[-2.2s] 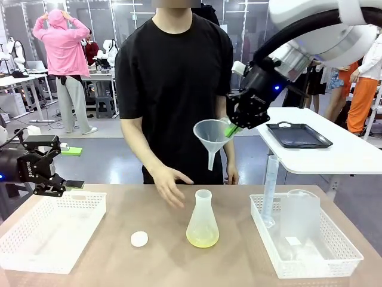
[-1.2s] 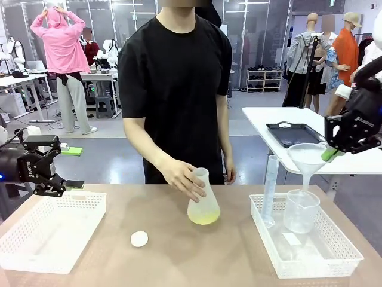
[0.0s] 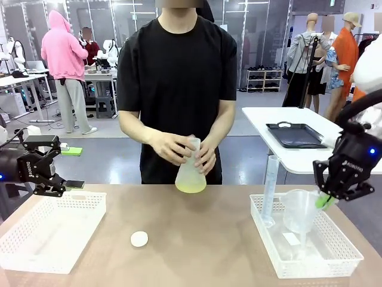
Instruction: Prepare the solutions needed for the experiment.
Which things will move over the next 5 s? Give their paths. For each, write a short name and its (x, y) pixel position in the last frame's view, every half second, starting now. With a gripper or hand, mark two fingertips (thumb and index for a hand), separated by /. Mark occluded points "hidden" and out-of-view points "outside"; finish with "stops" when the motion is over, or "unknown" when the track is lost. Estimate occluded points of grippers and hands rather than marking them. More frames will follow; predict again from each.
translucent plastic funnel: (303, 210) (294, 227) (295, 225) (292, 207) (285, 209) (285, 222) (289, 232) stops
conical flask with yellow liquid: (191, 169) (193, 163) (188, 168) (181, 169) (179, 169) (181, 173) (184, 179) (177, 205) (174, 222) stops
white screw cap: (139, 239) (139, 239) (178, 154) (178, 141) (176, 143) (178, 147) (179, 153) (175, 177) (173, 194) stops
white perforated basket: (303, 236) (300, 230) (298, 225) stops
translucent graduated cylinder: (270, 192) (268, 188) (268, 184) stops
clear plastic beaker: (301, 211) (298, 207) (297, 204) stops
hand on the left: (193, 137)/(195, 149) (151, 231)/(140, 247) (177, 149)/(178, 159) (175, 137)/(177, 145) (173, 129)/(170, 146) (177, 132)/(172, 150) (180, 146)/(178, 159) (178, 172)/(175, 186) (174, 185)/(168, 200) (159, 173)/(154, 176) (135, 182)/(129, 189)
hand on the right: (198, 145)/(196, 157) (184, 148)/(195, 152) (189, 149)/(190, 159) (183, 147)/(180, 158) (181, 147)/(178, 158) (182, 150)/(181, 162) (183, 155)/(182, 167) (202, 164)/(204, 170) (219, 172)/(220, 177) (215, 172)/(218, 176) (215, 171)/(218, 175)
robot's right gripper: (320, 211)/(319, 210) (309, 226)/(307, 225) (308, 225)/(307, 224) (309, 199)/(308, 198) (298, 207)/(296, 206) (301, 217)/(289, 211) (303, 215)/(288, 207) (309, 216)/(284, 203) stops

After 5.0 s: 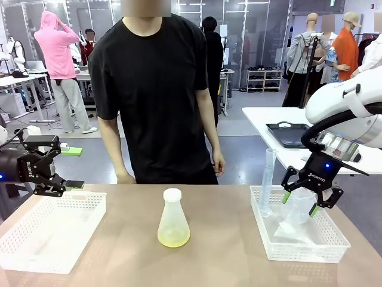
translucent plastic funnel: (291, 233) (291, 233) (291, 233) (289, 227) (286, 210) (282, 193) (278, 162) (283, 134) (294, 130) (297, 133) (297, 135)
white perforated basket: (297, 224) (297, 224) (297, 224) (295, 218) (289, 202) (284, 186) (279, 156) (283, 130) (295, 127) (297, 130) (297, 131)
translucent graduated cylinder: (267, 183) (267, 183) (267, 183) (267, 178) (267, 166) (266, 154) (261, 132) (265, 112) (280, 111) (284, 114) (284, 115)
clear plastic beaker: (297, 203) (297, 203) (297, 203) (296, 198) (292, 186) (289, 173) (282, 147) (284, 123) (295, 120) hidden hidden
hand on the left: (135, 182)/(129, 189) (137, 183)/(132, 190) (164, 177)/(159, 183) (209, 171)/(204, 175) (241, 178)/(238, 184) (274, 186)/(272, 193) (285, 164)/(283, 170) (291, 135)/(288, 140) (303, 132)/(301, 137) (306, 134)/(303, 140) (306, 135)/(304, 140)
hand on the right: (215, 171)/(218, 175) (218, 174)/(220, 178) (225, 173)/(228, 176) (241, 167)/(245, 172) (252, 158)/(256, 167) (262, 149)/(268, 163) (262, 131)/(268, 143) (267, 113)/(270, 122) (279, 109)/(282, 117) outside outside
robot's left gripper: (83, 153)/(84, 183) (83, 153)/(84, 183) (83, 153)/(84, 183) (83, 153)/(84, 183) (84, 151)/(87, 178) (105, 154)/(109, 168) (102, 153)/(106, 167) (121, 162)/(129, 163) (125, 165)/(133, 164) (132, 173)/(140, 169) (146, 188)/(156, 174)
robot's right gripper: (309, 216)/(284, 203) (309, 216)/(284, 203) (289, 176)/(269, 158) (284, 159)/(271, 135) stops

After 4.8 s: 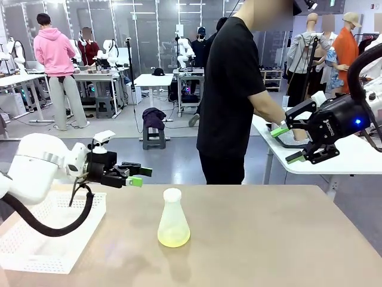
white perforated basket: (53, 231) (53, 231) (53, 231) (53, 231) (57, 230) (62, 229) (66, 228) (71, 227) (75, 226) stops
robot's left gripper: (145, 184)/(154, 173) (147, 194)/(156, 180) (147, 194)/(156, 179) (152, 210)/(160, 194) (161, 213)/(169, 198) (168, 217)/(176, 201) (172, 218)/(181, 201) (177, 218)/(186, 203) (179, 209)/(184, 199) (181, 204)/(184, 200) (180, 206)/(184, 198)

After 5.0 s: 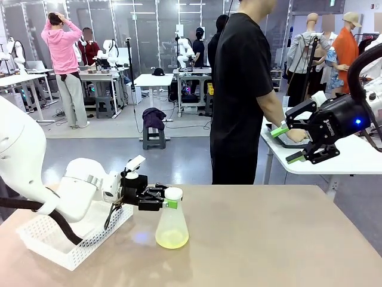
conical flask with yellow liquid: (172, 222) (169, 207) (141, 177) (104, 160) (74, 165) (64, 191) (64, 207) (65, 217) (66, 221) stops
white screw cap: (173, 193) (169, 177) (138, 147) (97, 130) (65, 136) (57, 161) (58, 178) (60, 188) (60, 192) (57, 195) (57, 195)
robot's left gripper: (180, 206)/(184, 198) (175, 189)/(181, 181) (152, 160)/(158, 152) (96, 131)/(101, 124) (71, 149)/(77, 141) (62, 174)/(69, 165) (61, 190)/(70, 182) (63, 201)/(72, 192) (61, 206)/(72, 195) (51, 215)/(69, 198) (47, 216)/(66, 199)

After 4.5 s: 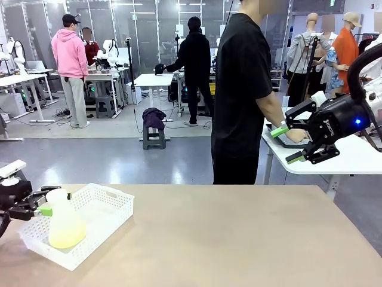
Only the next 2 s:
robot's left gripper: (51, 215)/(69, 198) (47, 216)/(66, 199) (48, 217)/(67, 200) (46, 216)/(65, 199) (27, 196)/(46, 179)

